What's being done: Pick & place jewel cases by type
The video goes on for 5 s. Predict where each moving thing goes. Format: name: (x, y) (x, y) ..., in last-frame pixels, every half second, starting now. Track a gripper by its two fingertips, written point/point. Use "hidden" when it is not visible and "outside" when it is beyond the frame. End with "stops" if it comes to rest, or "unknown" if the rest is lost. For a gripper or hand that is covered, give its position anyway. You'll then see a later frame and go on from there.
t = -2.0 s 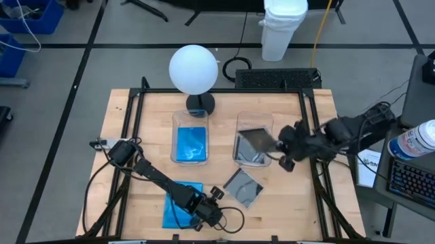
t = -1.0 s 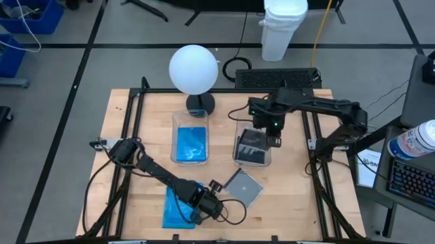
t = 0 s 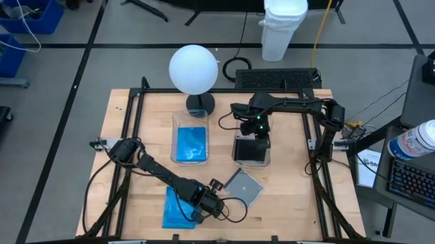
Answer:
robot's left gripper: (216, 202)/(215, 203) (215, 203)/(214, 205) (219, 201)/(218, 203) (187, 185)/(186, 187) (169, 199)/(169, 201) (165, 197)/(165, 199) (168, 195)/(167, 197) (161, 204)/(161, 205) (160, 207)/(159, 208) (161, 204)/(160, 206) (161, 203)/(161, 205)
robot's right gripper: (262, 141)/(262, 139) (265, 138)/(265, 131) (260, 131)/(262, 124) (240, 168)/(240, 168) (230, 172)/(230, 172) (220, 197)/(220, 197) (200, 212)/(200, 212) (204, 218)/(204, 218) (201, 215)/(201, 215) (205, 215)/(205, 214) (201, 216)/(203, 209)

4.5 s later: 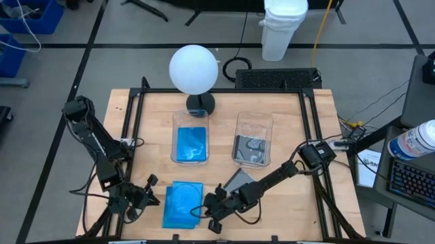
robot's left gripper: (161, 204)/(160, 206) (161, 203)/(161, 205) (160, 217)/(159, 218) (160, 224)/(159, 225) (162, 222)/(161, 223) (165, 223)/(164, 224) (167, 229)/(166, 230) (168, 227)/(167, 229) (167, 223)/(166, 225) (168, 222)/(167, 224) (171, 219)/(170, 221)
robot's right gripper: (205, 215)/(205, 214) (201, 216)/(203, 209) (201, 212)/(204, 204) (204, 197)/(207, 189) (205, 186)/(208, 181) (204, 186)/(207, 180) (203, 186)/(206, 180) stops

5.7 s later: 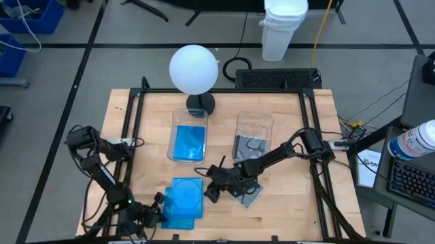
gray jewel case: (243, 188) (243, 188) (244, 189) (247, 190) (250, 192) (252, 194) stops
robot's left gripper: (166, 220)/(165, 222) (168, 218)/(167, 220) (171, 208)/(170, 209) (171, 208)/(171, 209) (171, 207)/(171, 209) (172, 208)/(172, 210) (170, 212)/(169, 213) (173, 212)/(172, 214) (173, 213)/(172, 214) (177, 209)/(177, 211) (177, 210)/(176, 212)
robot's right gripper: (203, 194)/(207, 188) (202, 196)/(206, 190) (198, 199)/(202, 194) (205, 200)/(210, 195) (209, 205)/(214, 200) (208, 209)/(213, 204) (204, 206)/(208, 200) (201, 207)/(205, 202) (208, 207)/(212, 202) (206, 210)/(209, 205) (200, 207)/(200, 207)

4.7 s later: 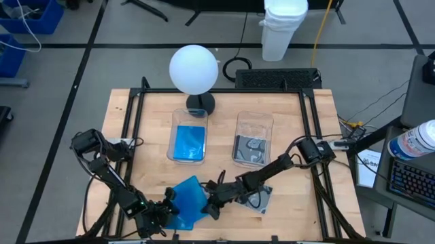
blue jewel case: (190, 199) (186, 186) (183, 172) (184, 140) (192, 126) (192, 131) (191, 137) (191, 141) (192, 144) stops
robot's left gripper: (178, 209)/(177, 211) (171, 216)/(170, 218) (162, 223)/(161, 225) (163, 220)/(162, 222) (162, 217)/(161, 218) (157, 217)/(157, 219) (157, 218)/(156, 219) (157, 217)/(156, 218) (156, 216)/(156, 217) (159, 214)/(158, 216) (163, 212)/(162, 213)
robot's right gripper: (203, 210)/(205, 206) (199, 208)/(199, 206) (195, 187)/(195, 186) (194, 156)/(194, 155) (199, 134)/(200, 134) (193, 143)/(194, 143) (195, 146)/(195, 146) (193, 150)/(197, 150) (194, 154)/(198, 153) (195, 156)/(200, 152) (198, 157)/(202, 152)

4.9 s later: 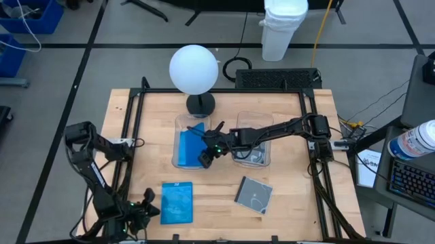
robot's left gripper: (161, 212)/(160, 214) (168, 207)/(167, 209) (169, 205)/(169, 207) (169, 206)/(168, 208) (178, 202)/(178, 204) (185, 215)/(185, 217) (198, 217)/(198, 219) (209, 213)/(208, 215) (200, 214)/(199, 216) (213, 214)/(213, 215) (225, 210)/(225, 211)
robot's right gripper: (197, 157)/(202, 152) (198, 157)/(201, 151) (199, 160)/(203, 154) (198, 164)/(199, 157) (202, 182)/(202, 182) (218, 215)/(218, 215) (227, 215)/(227, 215) (232, 218)/(232, 218) (248, 196)/(248, 196) (260, 205)/(260, 205) (263, 211)/(263, 211)

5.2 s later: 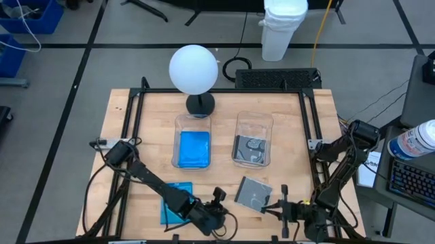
gray jewel case: (254, 195) (254, 195) (254, 195) (254, 195) (254, 195) (253, 195) (250, 196) (246, 197) (241, 197) stops
robot's left gripper: (229, 211)/(229, 212) (236, 208)/(236, 209) (234, 204)/(231, 209) (235, 202)/(232, 207) (237, 208)/(233, 213) (240, 202)/(236, 206) (236, 196)/(232, 200) (233, 196)/(229, 200) (233, 198)/(229, 202) (240, 200)/(236, 204) (240, 198)/(236, 202)
robot's right gripper: (262, 210)/(262, 210) (263, 211)/(263, 211) (265, 193)/(265, 193) (275, 184)/(275, 184) (276, 182)/(276, 182) (268, 184)/(268, 184) (264, 190)/(264, 190) (259, 193)/(259, 193) (255, 196)/(255, 196) stops

